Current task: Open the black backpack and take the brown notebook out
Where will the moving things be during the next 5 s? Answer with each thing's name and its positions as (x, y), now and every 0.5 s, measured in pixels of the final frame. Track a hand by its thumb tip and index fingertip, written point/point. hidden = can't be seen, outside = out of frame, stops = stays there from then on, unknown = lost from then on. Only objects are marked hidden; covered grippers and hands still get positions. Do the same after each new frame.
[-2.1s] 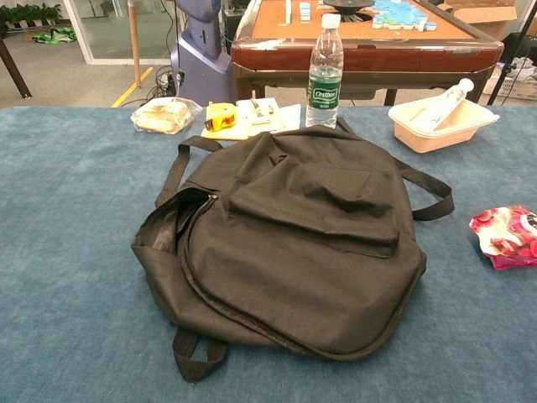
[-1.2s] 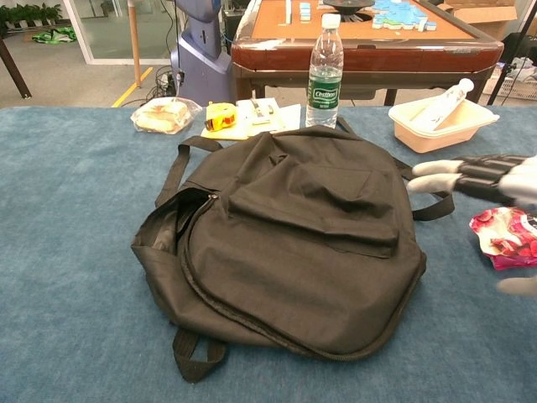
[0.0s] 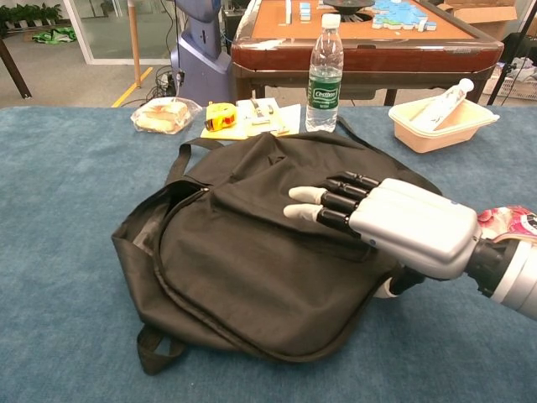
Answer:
left robot hand: outside outside outside outside outside outside (17, 154)/(33, 149) (100, 190)/(131, 199) (162, 220)/(180, 224) (185, 243)/(208, 234) (193, 262)/(239, 230)
right robot hand: (354, 287)/(284, 212) (333, 320)/(258, 236) (287, 329)/(209, 239) (255, 308)/(185, 213) (269, 270)/(244, 256) (323, 193)/(303, 187) (384, 135)/(362, 131) (377, 124)/(358, 119) (373, 122)/(355, 118) (372, 129)/(354, 124) (368, 138)/(350, 133)

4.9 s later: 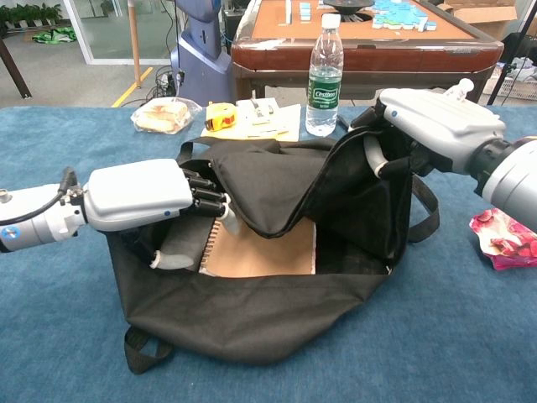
black backpack: (263, 241) (263, 243) (263, 243) (263, 243) (269, 243) (278, 240) (285, 236) (291, 231) stops
brown spiral notebook: (265, 222) (265, 222) (268, 223) (268, 223) (271, 223) (279, 222) (284, 223) (289, 223) (285, 224) (280, 218) (273, 192)
left robot hand: (192, 262)/(235, 232) (197, 264)/(253, 223) (198, 259)/(253, 222) (196, 265)/(253, 225) (209, 266)/(266, 223) (221, 266)/(279, 220) (230, 268)/(292, 219) (240, 263)/(286, 232) (248, 250)/(274, 242) (251, 221)/(268, 222) (233, 160)/(255, 157)
right robot hand: (369, 137)/(351, 132) (364, 143)/(347, 138) (363, 148)/(345, 141) (362, 151)/(344, 145) (368, 149)/(349, 144) (372, 143)/(355, 137) (388, 116)/(372, 111) (405, 99)/(389, 95) (412, 96)/(397, 92) (415, 99)/(400, 94) (418, 108)/(402, 101)

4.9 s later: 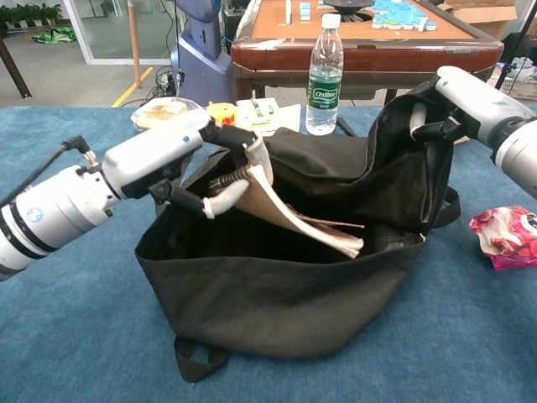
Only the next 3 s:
black backpack: (294, 229) (295, 235) (289, 242) stops
brown spiral notebook: (281, 206) (240, 137) (164, 68) (145, 53) (147, 129) (153, 188) (151, 227)
left robot hand: (247, 183)/(268, 182) (176, 66)/(201, 55) (133, 8)/(158, 4) (151, 0)/(172, 0) (155, 76)/(169, 59) (137, 140)/(166, 67) (65, 119)/(93, 33)
right robot hand: (420, 104)/(404, 99) (413, 122)/(394, 111) (379, 209)/(343, 170) (414, 224)/(362, 95) (493, 153)/(465, 17) outside outside

